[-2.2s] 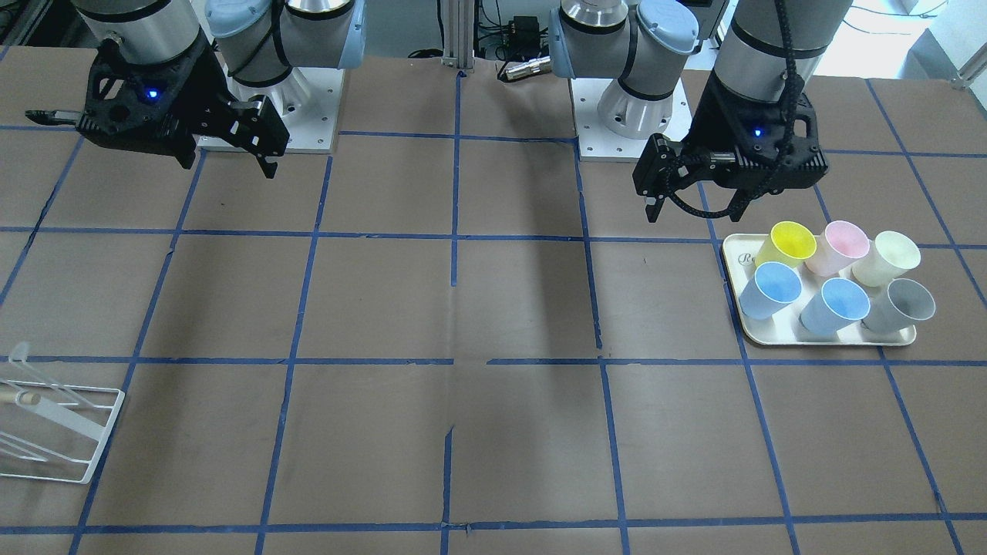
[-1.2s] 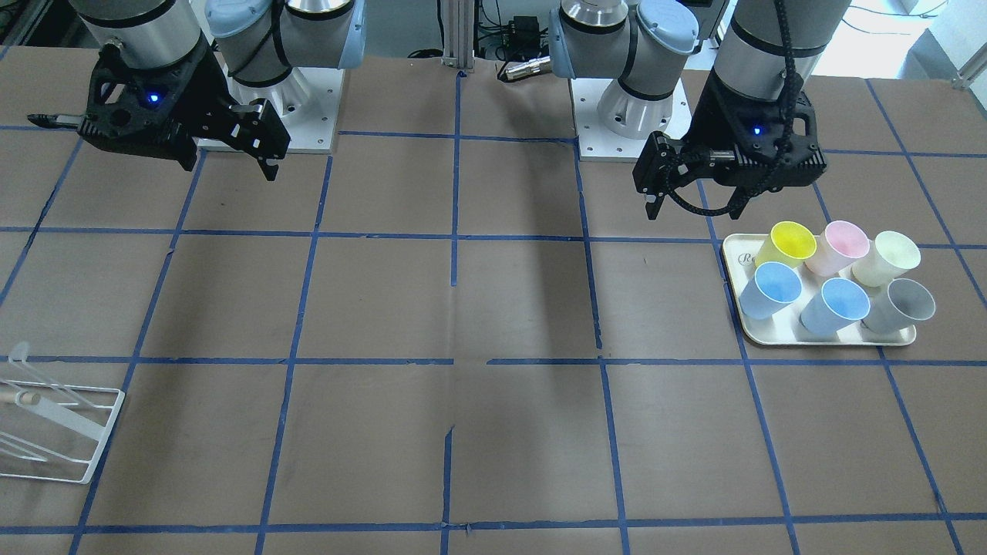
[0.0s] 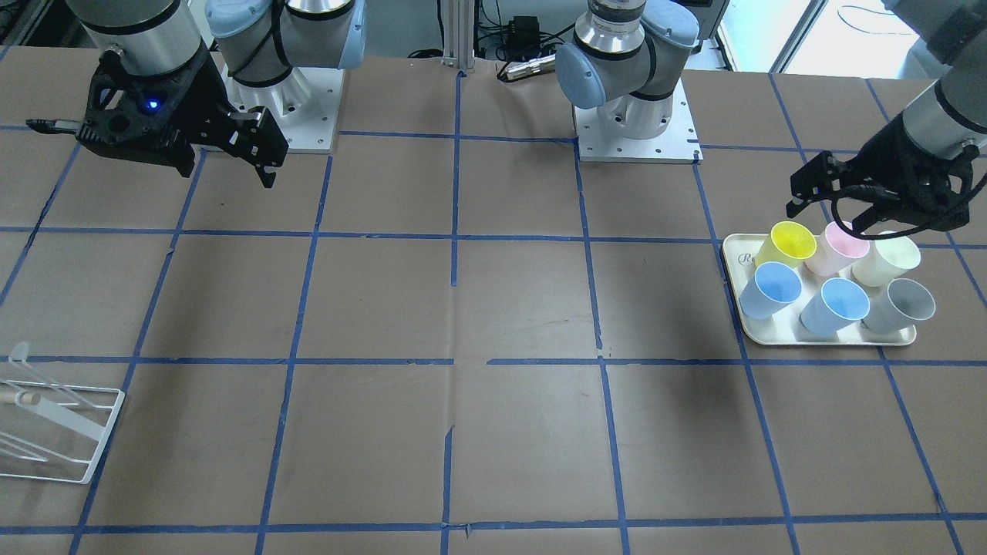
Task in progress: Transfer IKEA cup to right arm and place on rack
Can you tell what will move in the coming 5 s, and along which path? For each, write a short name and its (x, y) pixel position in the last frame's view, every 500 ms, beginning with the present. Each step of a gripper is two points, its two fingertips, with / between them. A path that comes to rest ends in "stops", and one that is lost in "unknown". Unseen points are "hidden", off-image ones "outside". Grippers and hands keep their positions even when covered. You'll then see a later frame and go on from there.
light blue cup: (770, 290) (770, 290) (770, 290) (770, 290) (770, 290) (770, 290) (768, 287) (767, 284) (756, 279) (708, 263) (659, 247)
robot's left gripper: (860, 235)/(801, 221) (859, 263)/(804, 252) (829, 274)/(779, 267) (818, 275)/(770, 271) (809, 278)/(768, 274) (802, 279)/(767, 276) (791, 280)/(771, 278) (784, 281)/(782, 281) (811, 283)/(809, 282) (757, 288)/(756, 287) (684, 271)/(684, 270)
robot's right gripper: (266, 182)/(192, 171) (261, 174)/(187, 162) (297, 184)/(233, 172) (340, 209)/(298, 185) (371, 208)/(339, 181) (378, 219)/(351, 185) (402, 216)/(381, 178) (424, 214)/(412, 168) (444, 203)/(436, 153) (436, 206)/(436, 151) (428, 208)/(433, 150)

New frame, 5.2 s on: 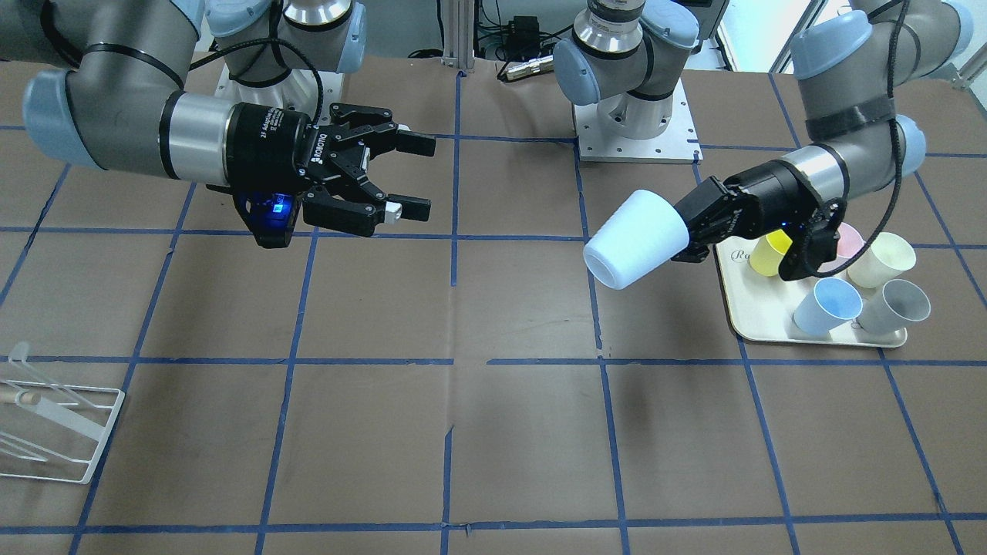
light blue cup: (635, 239) (567, 206) (522, 181) (521, 169) (520, 157) (519, 153) (518, 150) (521, 154) (525, 159) (506, 169) (464, 189)
robot's left gripper: (636, 253)/(636, 251) (554, 213)/(554, 211) (522, 196)/(522, 194) (524, 185)/(524, 183) (519, 172)/(519, 170) (518, 171)/(518, 169) (518, 170)/(518, 168) (517, 174)/(519, 163) (520, 185)/(529, 148) stops
robot's right gripper: (426, 208)/(431, 149) (430, 204)/(435, 145) (430, 219)/(436, 158) (446, 238)/(448, 177) (477, 224)/(473, 163) (489, 212)/(483, 149) (514, 193)/(503, 133) (522, 186)/(513, 140) (520, 188)/(512, 143) (506, 196)/(501, 149) (454, 209)/(457, 159)

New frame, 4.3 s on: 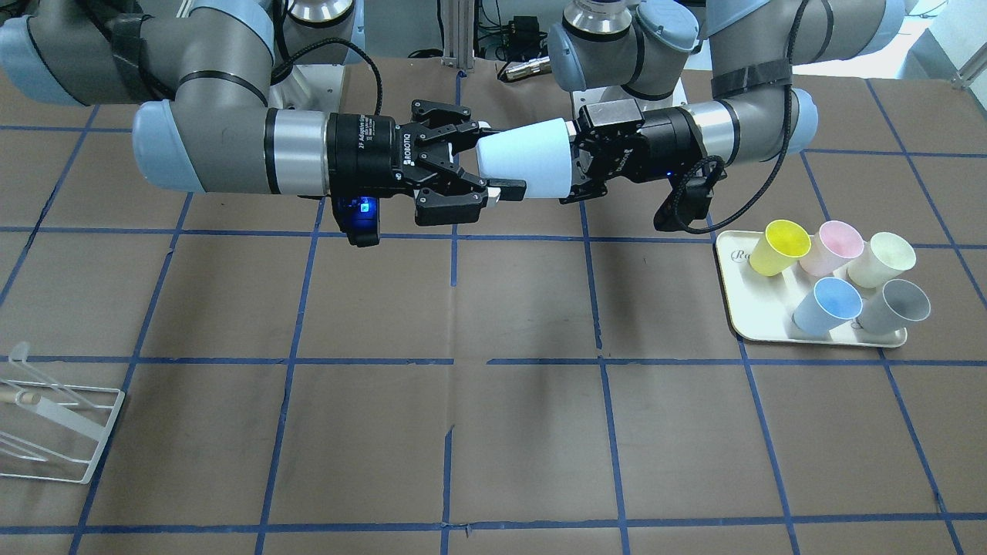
light blue cup: (524, 160) (483, 180) (441, 200) (399, 220) (342, 240) (285, 261) (232, 261) (153, 277) (72, 294) (26, 309) (21, 321)
robot's left gripper: (522, 187)/(531, 146) (523, 187)/(534, 145) (523, 186)/(534, 145) (537, 186)/(534, 148) (635, 205)/(597, 180) (748, 220)/(681, 212) (737, 201)/(657, 192) (725, 193)/(648, 184) (739, 195)/(663, 189) stops
robot's right gripper: (515, 191)/(508, 145) (478, 207)/(478, 158) (433, 217)/(439, 166) (385, 245)/(398, 194) (320, 267)/(337, 220) (269, 273)/(271, 238) (213, 267)/(190, 239) (115, 269)/(86, 245) (50, 288)/(12, 262) outside outside

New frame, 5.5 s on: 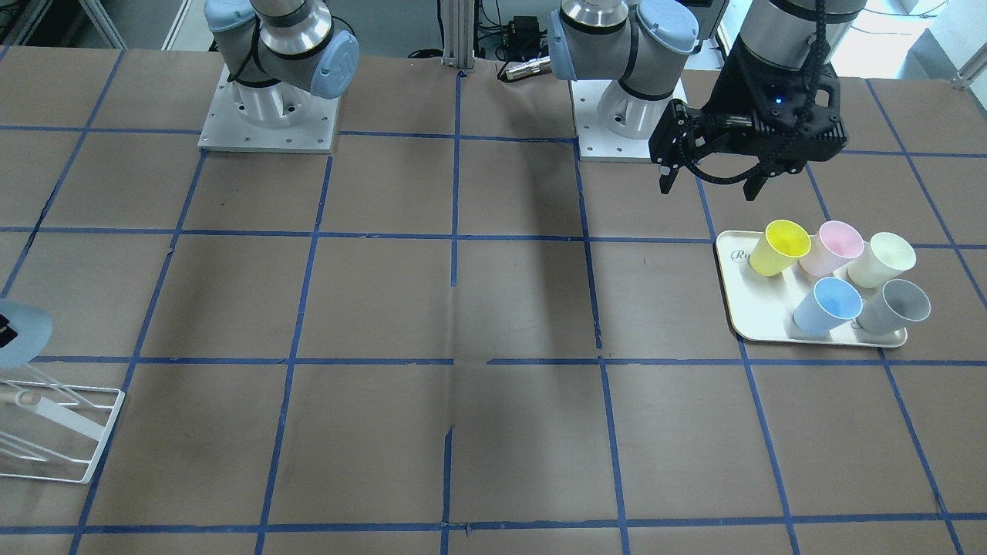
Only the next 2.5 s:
light blue cup: (15, 333) (27, 348) (39, 362) stops
robot's right gripper: (6, 338)/outside (2, 350)/outside (6, 351)/outside (9, 335)/outside (62, 254)/(3, 227) (175, 162)/(106, 145)

